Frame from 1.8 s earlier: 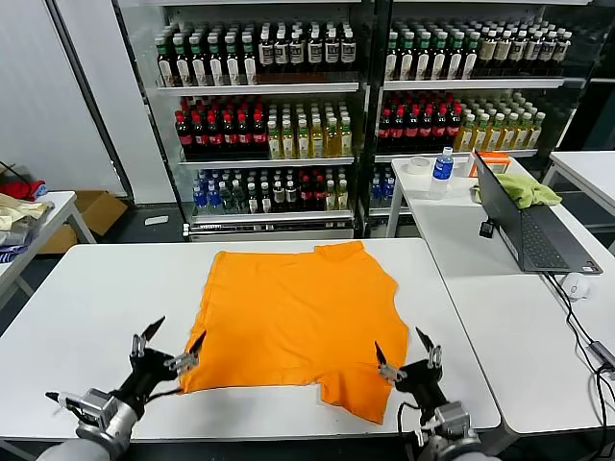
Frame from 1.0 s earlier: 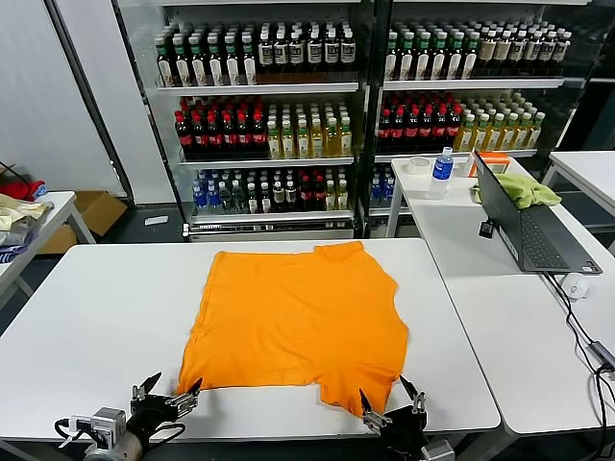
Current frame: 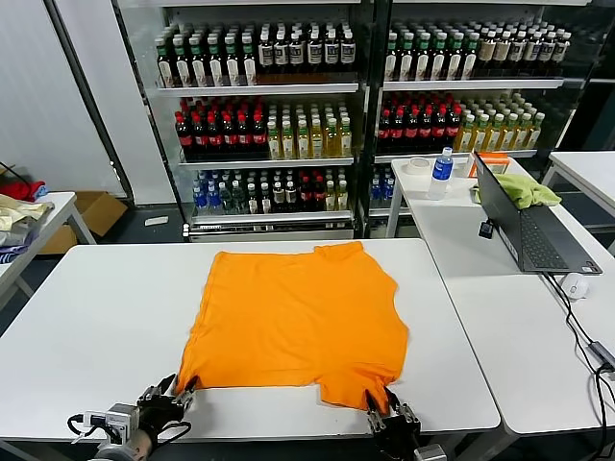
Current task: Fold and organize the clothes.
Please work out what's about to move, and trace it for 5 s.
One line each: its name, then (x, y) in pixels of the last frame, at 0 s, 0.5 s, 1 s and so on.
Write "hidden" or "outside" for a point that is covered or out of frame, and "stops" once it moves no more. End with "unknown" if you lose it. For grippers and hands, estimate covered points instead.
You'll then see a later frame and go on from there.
robot's left gripper: (184, 381) (190, 374) (183, 389) (173, 409) (179, 368) (183, 350) (189, 336) (192, 332) (186, 326) (187, 339) (185, 354)
robot's right gripper: (379, 404) (382, 402) (390, 420) (400, 397) (395, 360) (392, 352) (389, 348) (386, 346) (401, 344) (407, 362) (402, 370)

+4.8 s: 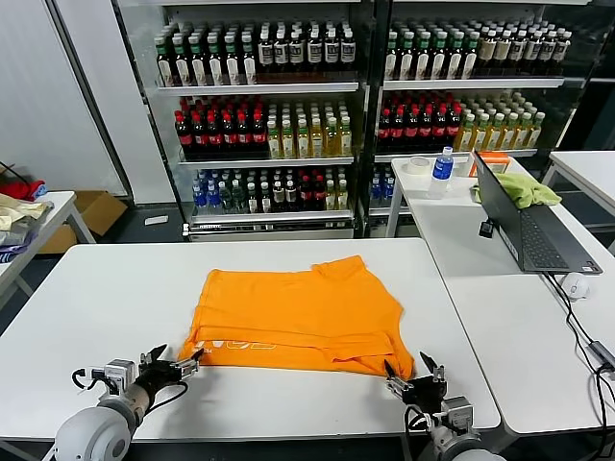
orange T-shirt: (299, 318) (297, 322) (295, 326) (296, 343) (296, 352) stops
robot's left gripper: (184, 350) (185, 356) (185, 364) (185, 387) (181, 396) (177, 362) (185, 324) (197, 303) (198, 300) (194, 299) (198, 302)
robot's right gripper: (404, 366) (400, 373) (405, 384) (414, 394) (417, 393) (417, 359) (399, 301) (369, 277) (352, 281) stops

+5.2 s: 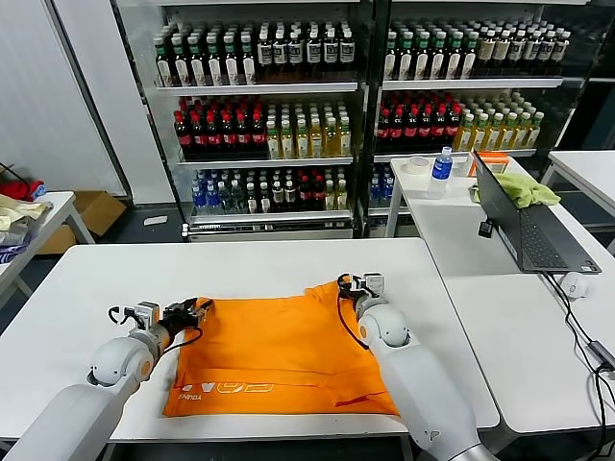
orange T-shirt: (296, 354) (295, 354) (295, 357) (294, 365) (295, 369) (295, 372) (295, 372) (295, 372) (295, 372) (295, 372) (284, 372)
robot's left gripper: (201, 304) (199, 300) (198, 306) (199, 323) (198, 340) (193, 346) (185, 343) (186, 357) (189, 361) stops
robot's right gripper: (348, 284) (350, 278) (363, 289) (373, 318) (374, 329) (378, 331) (383, 335) (387, 339) (389, 342) (390, 341) (393, 336)

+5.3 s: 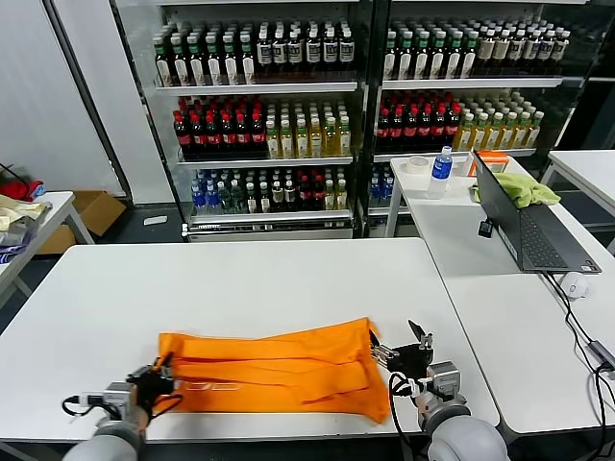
orange T-shirt: (273, 372) (182, 369) (193, 369) (212, 370) (220, 370) (224, 370) (227, 371) (227, 371) (227, 371) (219, 370) (203, 368)
robot's left gripper: (167, 356) (68, 339) (117, 335) (184, 341) (224, 342) (250, 339) (243, 328) (180, 348) (173, 361) (181, 365) (161, 345)
robot's right gripper: (392, 331) (397, 325) (400, 327) (406, 327) (408, 326) (410, 326) (406, 321) (409, 320) stops

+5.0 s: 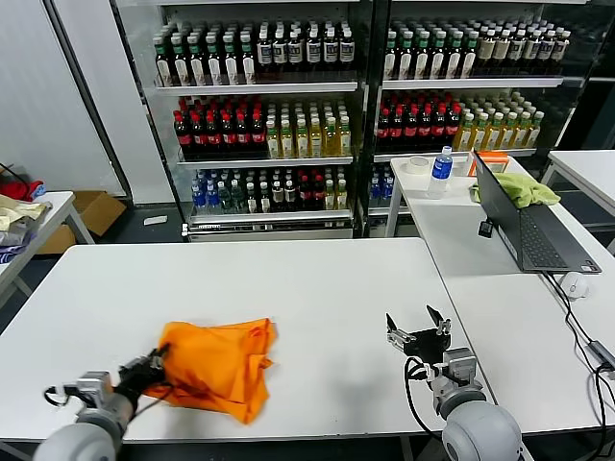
orange T-shirt: (211, 369) (93, 353) (130, 346) (204, 357) (224, 360) (230, 364) (230, 364) (230, 364) (231, 362) (253, 353) (285, 343)
robot's left gripper: (166, 348) (49, 319) (133, 313) (234, 329) (280, 341) (230, 305) (182, 297) (168, 299) stops
robot's right gripper: (410, 317) (408, 315) (411, 317) (412, 316) (407, 315) (356, 337) (304, 368) (287, 375) (283, 372) (305, 337) (349, 325)

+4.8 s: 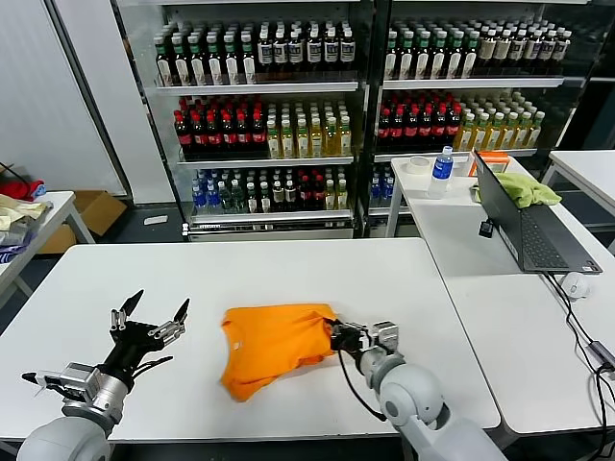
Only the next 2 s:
orange T-shirt: (276, 345) (297, 341) (313, 338) stops
robot's left gripper: (162, 299) (173, 297) (179, 286) (182, 274) (194, 273)
robot's right gripper: (327, 324) (366, 328) (399, 298) (421, 270) (439, 264)

